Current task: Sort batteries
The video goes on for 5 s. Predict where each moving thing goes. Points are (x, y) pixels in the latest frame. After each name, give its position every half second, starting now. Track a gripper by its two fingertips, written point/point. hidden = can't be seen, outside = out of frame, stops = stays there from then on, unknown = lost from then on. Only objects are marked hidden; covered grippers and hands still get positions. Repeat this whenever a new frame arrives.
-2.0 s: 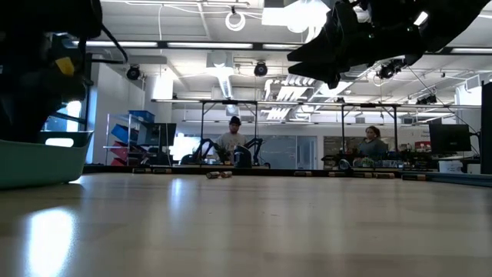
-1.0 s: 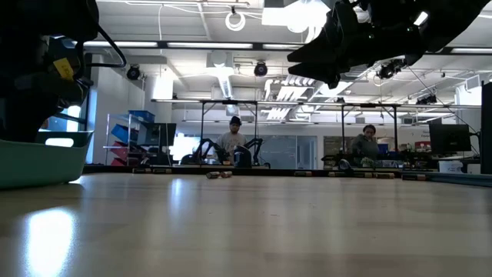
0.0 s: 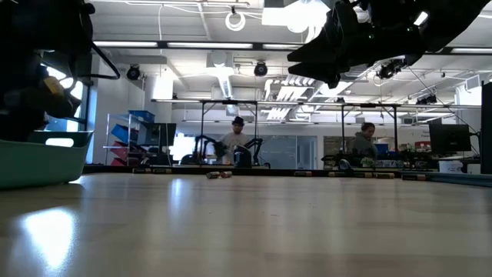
black and copper battery: hidden hidden hidden hidden hidden hidden hidden hidden (66, 116) (103, 92) (165, 52)
robot's left gripper: outside outside/(13, 165) outside/(6, 176) (0, 164)/(1, 164) (37, 127)/(37, 127) (3, 160)/(13, 158) outside/(2, 175) outside (8, 150)/(10, 150) (118, 73)/(120, 70) (195, 16)/(196, 13)
robot's right gripper: (287, 59)/(288, 70) (287, 59)/(288, 70) (287, 59)/(288, 70) (287, 61)/(288, 72) (287, 61)/(288, 72) (287, 61)/(288, 73) (288, 61)/(288, 73) (288, 62)/(288, 73) (288, 63)/(289, 74) (290, 68)/(290, 79) (262, 61)/(259, 75)

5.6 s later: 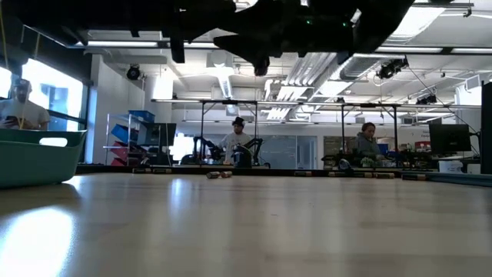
black and copper battery: (239, 5) hidden (276, 42) hidden hidden hidden hidden hidden hidden hidden hidden
robot's left gripper: (234, 13)/(235, 10) (233, 31)/(235, 23) (230, 53)/(235, 38) (230, 54)/(235, 39) (229, 55)/(234, 41) (228, 55)/(234, 42) (220, 70)/(229, 58) (214, 88)/(224, 77) (212, 98)/(223, 90) (214, 108)/(225, 102) (210, 130)/(224, 127)
robot's right gripper: (216, 26)/(214, 42) (219, 41)/(219, 44) (349, 77)/(348, 80) outside outside outside (474, 29)/(471, 34) (331, 113)/(331, 115) (306, 115)/(308, 119) (284, 125)/(289, 130) (280, 143)/(285, 147)

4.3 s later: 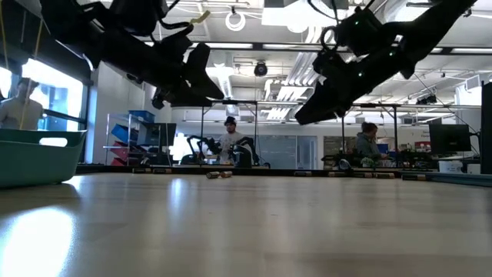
black and copper battery: (213, 175) (213, 175) (213, 175) (214, 175) (211, 175) (226, 120) (236, 67) (237, 59) (239, 50) (282, 48) (325, 48)
robot's left gripper: (212, 103)/(223, 97) (211, 115)/(223, 110) (207, 156)/(222, 156) (206, 177)/(216, 178) (204, 176)/(206, 177) (224, 131)/(225, 130) (236, 62)/(237, 60) (239, 56)/(239, 54) (239, 56)/(239, 54) (239, 71)/(240, 63) (236, 96)/(239, 87)
robot's right gripper: (295, 119)/(299, 124) (280, 139)/(285, 143) (278, 140)/(283, 145) (278, 140)/(283, 145) (282, 146)/(285, 150) (268, 126)/(268, 130) (253, 49)/(253, 60) (239, 34)/(236, 44) (237, 43)/(236, 45) (251, 38)/(251, 39) (355, 40)/(354, 43)

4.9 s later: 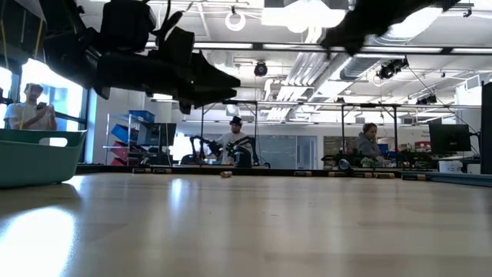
robot's left gripper: (236, 92)/(240, 84) (234, 96)/(239, 87) (233, 96)/(238, 87) (234, 95)/(238, 86) (234, 95)/(238, 86) (234, 95)/(238, 86) (227, 99)/(234, 91) (210, 138)/(224, 136) (202, 156)/(217, 154) (206, 173)/(221, 173) (205, 179)/(217, 181)
robot's right gripper: (324, 40)/(323, 42) outside outside outside outside outside outside (362, 91)/(365, 96) (317, 110)/(323, 115) (312, 110)/(318, 114) (312, 110)/(318, 114)

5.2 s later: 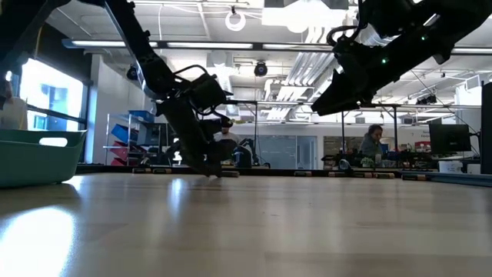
black and copper battery: (231, 174) (231, 174) (231, 174) (231, 174) (237, 147) (245, 102) (254, 57) (277, 45) (311, 54) (344, 64) hidden
robot's left gripper: (207, 179)/(217, 180) (224, 150)/(229, 152) (230, 158)/(229, 161) (224, 179)/(222, 180) (215, 171)/(215, 171) (244, 107)/(244, 106) (256, 49)/(257, 48) (256, 49)/(257, 48) (255, 55)/(257, 50) (251, 73)/(255, 66) (250, 76)/(255, 68)
robot's right gripper: (312, 110)/(318, 114) (311, 110)/(317, 113) (312, 110)/(318, 114) (311, 110)/(318, 114) (313, 131)/(317, 135) (269, 99)/(273, 107) (266, 28)/(265, 44) (244, 27)/(243, 33) (252, 30)/(252, 31) (321, 52)/(320, 53) outside

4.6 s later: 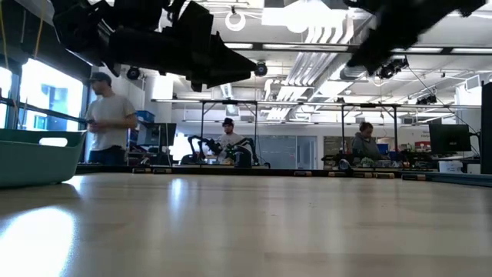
robot's left gripper: (250, 74)/(255, 68) (250, 76)/(255, 68) (250, 76)/(255, 69) (251, 75)/(255, 66) (251, 73)/(255, 66) (248, 79)/(253, 75) (246, 84)/(251, 81) (245, 89)/(250, 87) stops
robot's right gripper: (351, 61)/(349, 63) outside outside outside outside (390, 78)/(392, 80) (392, 147)/(397, 143) (407, 171)/(412, 166) (405, 168)/(408, 163) (409, 161)/(409, 161) (408, 169)/(408, 169)

